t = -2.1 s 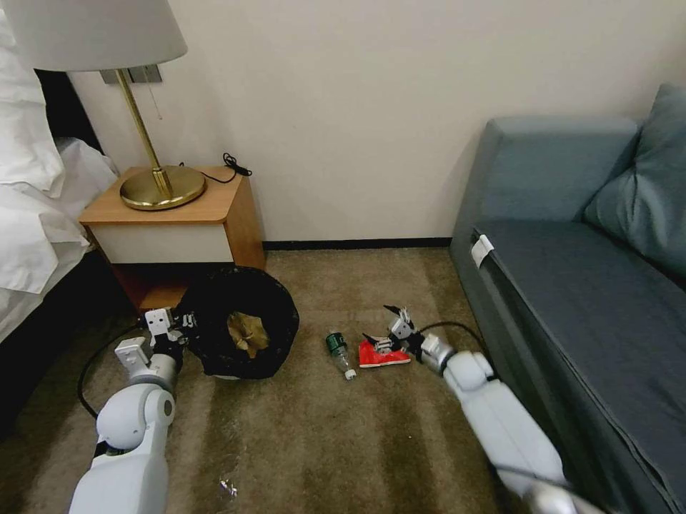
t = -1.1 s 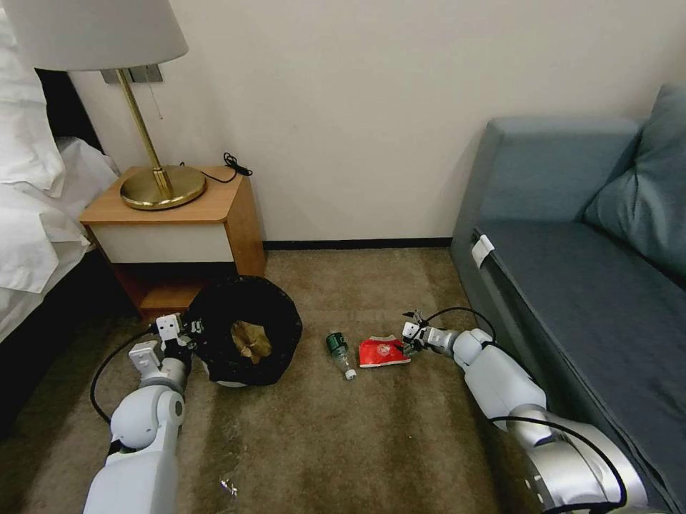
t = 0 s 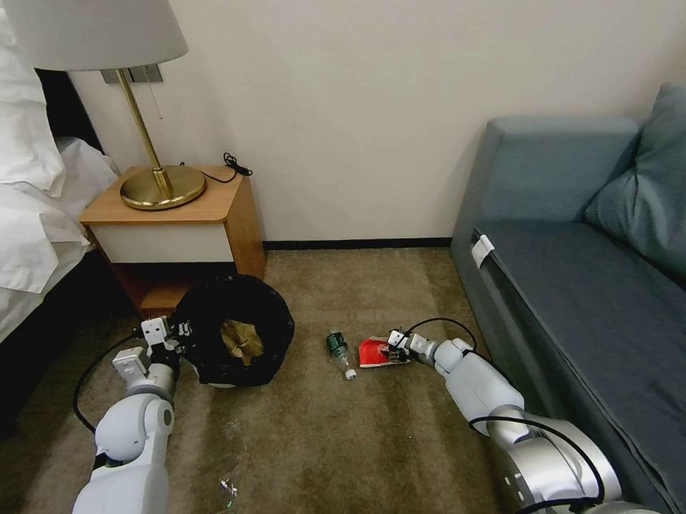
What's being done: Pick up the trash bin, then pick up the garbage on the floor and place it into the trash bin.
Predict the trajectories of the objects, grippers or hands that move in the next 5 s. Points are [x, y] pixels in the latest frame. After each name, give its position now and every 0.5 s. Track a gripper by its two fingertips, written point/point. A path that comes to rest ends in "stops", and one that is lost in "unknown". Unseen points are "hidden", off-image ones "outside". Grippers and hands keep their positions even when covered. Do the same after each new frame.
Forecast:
trash bin with black liner: [234, 331] [235, 328] [239, 329] [244, 329] [250, 327] [250, 325] [248, 323] [237, 321] [218, 320] [223, 324] [228, 325]
flattened red paper cup: [383, 352] [381, 353] [370, 330] [348, 278] [277, 259] [241, 283] [247, 313] [235, 334] [203, 341] [211, 345] [217, 346]
crumpled brown paper: [242, 341] [242, 337] [246, 339] [252, 339] [258, 337] [259, 335] [257, 332] [244, 333] [223, 337] [230, 340] [235, 340]
robot's left gripper: [185, 315]/[187, 315] [185, 313]/[187, 312] [187, 313]/[189, 312] [195, 312]/[197, 311] [203, 311]/[205, 311] [205, 306]/[207, 306] [201, 305]/[203, 304] [191, 306]/[193, 306] [165, 307]/[168, 306] [175, 314]/[177, 313] [175, 312]/[177, 312]
robot's right gripper: [392, 333]/[384, 352] [390, 344]/[388, 348] [389, 341]/[389, 341] [371, 278]/[371, 278] [296, 247]/[296, 247] [241, 307]/[241, 307] [253, 296]/[249, 300] [274, 253]/[251, 275] [338, 249]/[305, 268] [347, 277]/[314, 291] [349, 295]/[317, 306]

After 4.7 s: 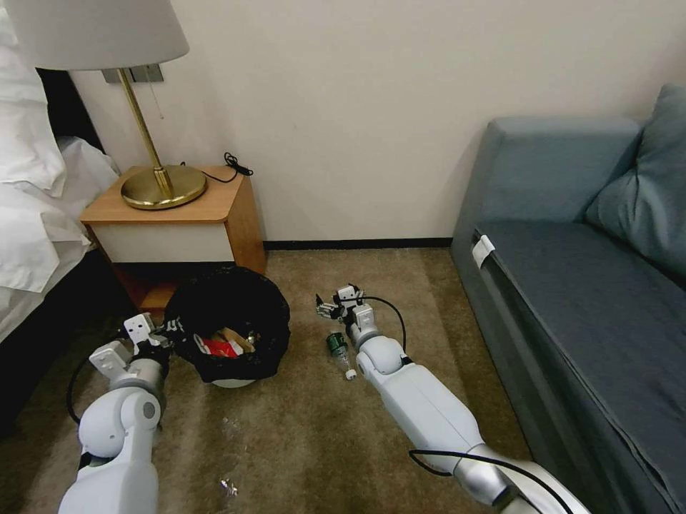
plastic bottle with green label: [340, 353] [340, 353] [340, 353] [340, 353] [339, 353] [338, 347] [342, 331] [350, 279] [316, 232] [282, 235] [250, 251]
robot's right gripper: [351, 286]/[319, 297] [345, 312]/[314, 322] [352, 344]/[322, 355] [353, 352]/[325, 363] [351, 362]/[331, 371] [345, 363]/[337, 366] [353, 348]/[344, 351] [359, 298]/[350, 299] [332, 254]/[322, 257] [283, 260]/[271, 264] [268, 281]/[256, 286]

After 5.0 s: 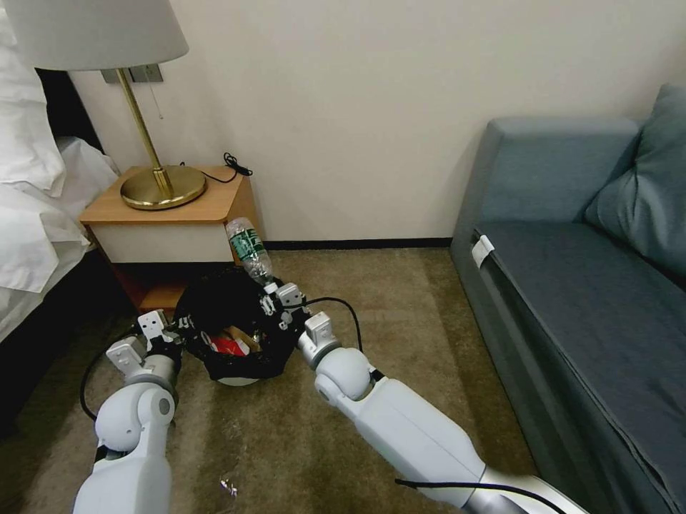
trash bin with black liner: [236, 326] [238, 326] [238, 327] [237, 328] [233, 328] [222, 332] [206, 341] [203, 343] stops
flattened red paper cup: [224, 345] [227, 347] [227, 348] [224, 348] [220, 347] [210, 350] hidden hidden hidden hidden hidden
plastic bottle with green label: [250, 251] [246, 274] [248, 295] [248, 317] [244, 326] [232, 330] [219, 338] [212, 342] [212, 344] hidden hidden
crumpled brown paper: [242, 341] [244, 342] [244, 343] [240, 344] [234, 344] [224, 346] [210, 353] hidden hidden hidden hidden
robot's left gripper: [187, 312]/[189, 311] [190, 315]/[192, 314] [188, 314]/[191, 314] [188, 315]/[190, 314] [188, 318]/[190, 317] [174, 319]/[176, 318] [157, 339]/[158, 338] [150, 347]/[162, 336] [142, 335]/[174, 314] [175, 297]/[217, 290] [217, 295]/[256, 295]
robot's right gripper: [268, 281]/[256, 286] [265, 300]/[254, 306] [270, 305]/[252, 314] [283, 296]/[246, 317] [333, 255]/[291, 264] [403, 274]/[362, 272] [429, 294]/[391, 289] [427, 297]/[396, 293] [433, 298]/[393, 295] [446, 304]/[405, 302] [441, 304]/[400, 304]

